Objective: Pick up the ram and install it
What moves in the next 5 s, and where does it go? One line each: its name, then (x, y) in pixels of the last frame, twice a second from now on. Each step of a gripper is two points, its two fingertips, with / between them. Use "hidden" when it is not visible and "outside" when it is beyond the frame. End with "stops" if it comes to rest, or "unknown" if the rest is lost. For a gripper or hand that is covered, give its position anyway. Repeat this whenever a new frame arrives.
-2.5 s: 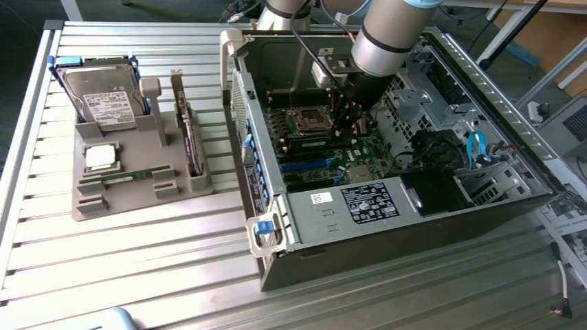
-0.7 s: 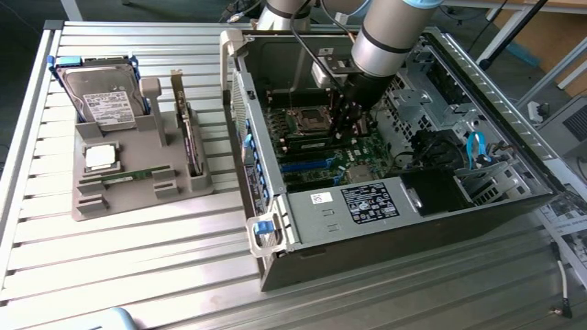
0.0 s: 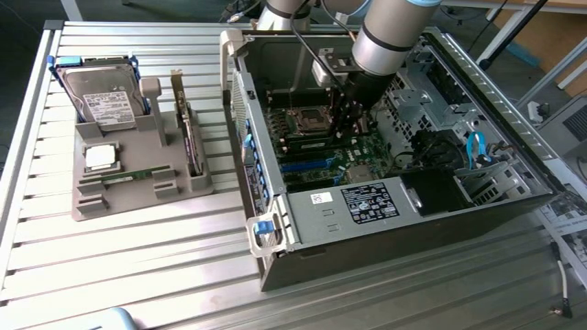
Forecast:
black robot gripper: (336, 142)/(331, 133) (337, 139)/(332, 130) (339, 134)/(335, 125) (341, 131)/(336, 121) (343, 127)/(338, 118) (345, 123)/(339, 114) (347, 118)/(341, 109) (349, 114)/(343, 105) stops

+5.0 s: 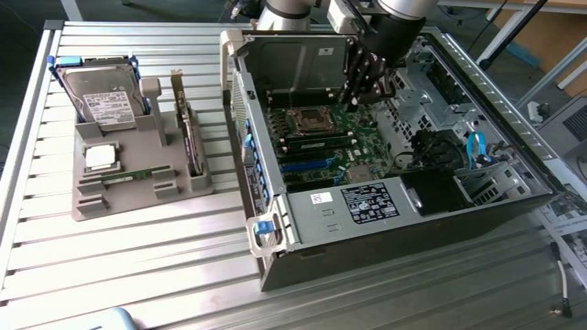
black robot gripper: (350, 111)/(345, 102) (350, 111)/(345, 102) (350, 110)/(346, 103) (349, 108)/(348, 105) (351, 108)/(349, 105) (352, 108)/(351, 105) (354, 107)/(352, 105) (356, 107)/(354, 105) (361, 107)/(359, 104) (366, 106)/(364, 103) (370, 105)/(368, 103)

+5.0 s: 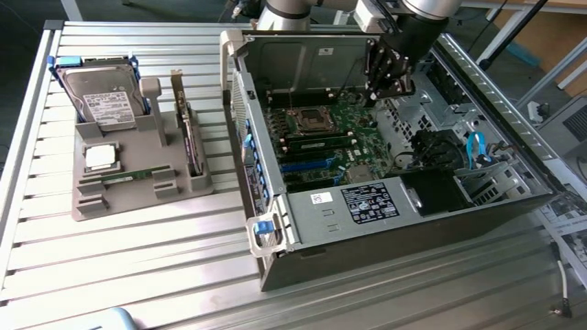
black robot gripper: (370, 105)/(368, 103) (370, 106)/(368, 103) (370, 106)/(368, 104) (368, 109)/(367, 106) (368, 111)/(366, 108) (367, 112)/(365, 109) (366, 114)/(364, 111) (365, 115)/(363, 113) (364, 117)/(362, 115) (363, 119)/(361, 117) (362, 121)/(360, 119)

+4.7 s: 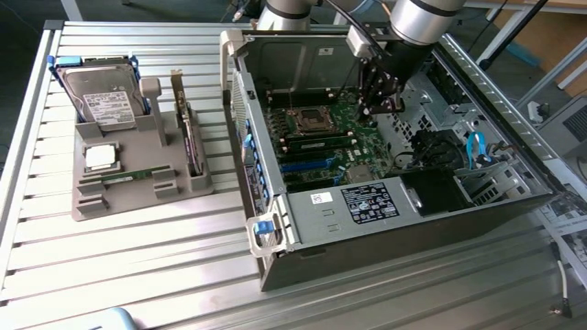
black robot gripper: (362, 120)/(360, 117) (361, 122)/(359, 120) (360, 124)/(358, 122) (359, 126)/(357, 123) (359, 127)/(357, 124) (358, 128)/(357, 125) (357, 130)/(356, 127) stops

